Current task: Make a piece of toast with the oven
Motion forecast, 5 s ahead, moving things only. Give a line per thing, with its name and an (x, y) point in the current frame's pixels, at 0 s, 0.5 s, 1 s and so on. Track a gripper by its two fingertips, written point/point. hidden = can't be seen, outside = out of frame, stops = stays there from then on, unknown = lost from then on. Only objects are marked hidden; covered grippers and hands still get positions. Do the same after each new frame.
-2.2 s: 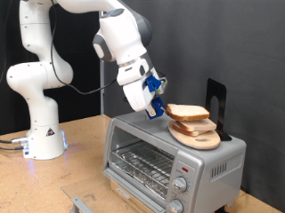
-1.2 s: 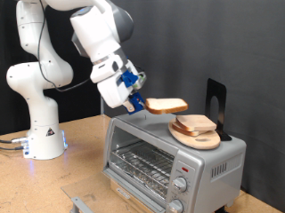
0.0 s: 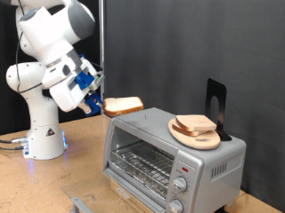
slice of white bread: (123, 106) (99, 124) (95, 149) (96, 160) (102, 162) (112, 166) (116, 163) (121, 161) (125, 158) (123, 154) (121, 157)
spatula with blue grip block: (97, 104) (73, 120) (69, 142) (70, 153) (76, 155) (84, 160) (88, 157) (93, 155) (98, 153) (96, 146) (93, 146)
gripper: (91, 111)/(95, 104) (67, 127)/(74, 120) (62, 149)/(69, 141) (62, 163)/(70, 154) (67, 162)/(72, 153) (77, 168)/(80, 159) (89, 167)/(91, 158) (94, 165)/(94, 157) (95, 160)/(95, 152) (93, 153)/(94, 145) (91, 154)/(92, 146)

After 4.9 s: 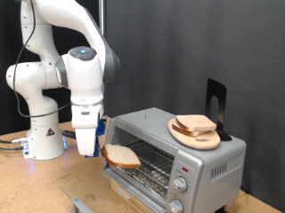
slice of white bread: (121, 156) (118, 158) (116, 159) (115, 160) (122, 158) (127, 160) (129, 168) (129, 168) (135, 163) (139, 162) (137, 162)
spatula with blue grip block: (94, 146) (91, 147) (89, 148) (88, 148) (94, 145) (99, 147) (101, 155) (101, 156) (107, 152) (113, 150) (109, 152)
gripper: (91, 153)/(92, 146) (89, 155)/(90, 147) (86, 156)/(87, 148) (84, 156)/(86, 148) (93, 151)/(94, 143) (96, 156)/(97, 150) (98, 164)/(98, 157) (98, 164)/(98, 157) (103, 160)/(102, 153) (112, 157)/(110, 151) (105, 159)/(103, 153)

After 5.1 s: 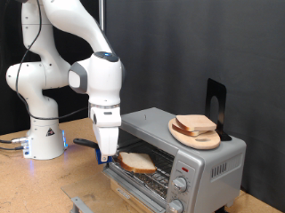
slice of white bread: (137, 162) (135, 162) (141, 160) (142, 158) (137, 158) (132, 160) (128, 161) (131, 159) (138, 159) (144, 159) (142, 158)
spatula with blue grip block: (107, 152) (105, 153) (110, 150) (111, 148) (105, 149) (98, 150) (91, 151) (95, 150) (102, 150) (109, 152) (101, 152)
gripper: (104, 159)/(101, 153) (101, 159)/(99, 154) (108, 156)/(106, 150) (110, 154)/(109, 149) (100, 155)/(98, 148) (88, 156)/(87, 149) (85, 158)/(85, 151) (90, 156)/(90, 149) (102, 156)/(102, 150) (106, 158)/(105, 152) (97, 158)/(96, 151)

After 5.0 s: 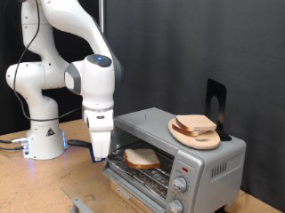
slice of white bread: (142, 158) (143, 158) (145, 156) (149, 155) (147, 155) (145, 156) stops
spatula with blue grip block: (101, 152) (100, 151) (103, 149) (107, 147) (101, 147) (93, 147) (83, 145) (75, 141) (73, 132) (77, 111) (95, 100)
gripper: (97, 158)/(96, 151) (94, 158)/(93, 151) (100, 155)/(99, 149) (106, 153)/(105, 147) (101, 154)/(100, 147) (90, 152)/(90, 146) (77, 151)/(78, 145) (72, 148)/(73, 141) (67, 140)/(69, 132) (68, 118)/(69, 111) (86, 109)/(86, 103)

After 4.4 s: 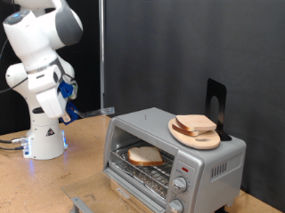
spatula with blue grip block: (73, 114) (92, 102) (108, 93) (120, 91) (138, 91) (144, 99) (146, 107) (149, 114) (152, 113) (156, 112) (157, 110)
gripper: (68, 120)/(69, 114) (80, 113)/(80, 107) (106, 98)/(106, 93) (116, 97)/(115, 92) (136, 96)/(134, 91) (140, 104)/(138, 99) (144, 110)/(142, 105) (147, 117)/(143, 108) (155, 116)/(150, 113) (156, 116)/(150, 113) (158, 113)/(151, 111)

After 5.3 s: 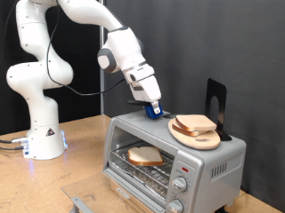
spatula with blue grip block: (156, 110) (152, 110) (150, 112) (154, 113) (157, 112) (156, 112) (153, 112) stops
gripper: (157, 113)/(149, 111) (153, 111)/(147, 112) (151, 115)/(145, 115) (156, 113)/(151, 115) (159, 113)/(155, 113) (160, 103)/(156, 103) (156, 100)/(152, 97) (152, 98)/(149, 93) (131, 94)/(127, 88) (120, 94)/(117, 88) (96, 93)/(96, 87)

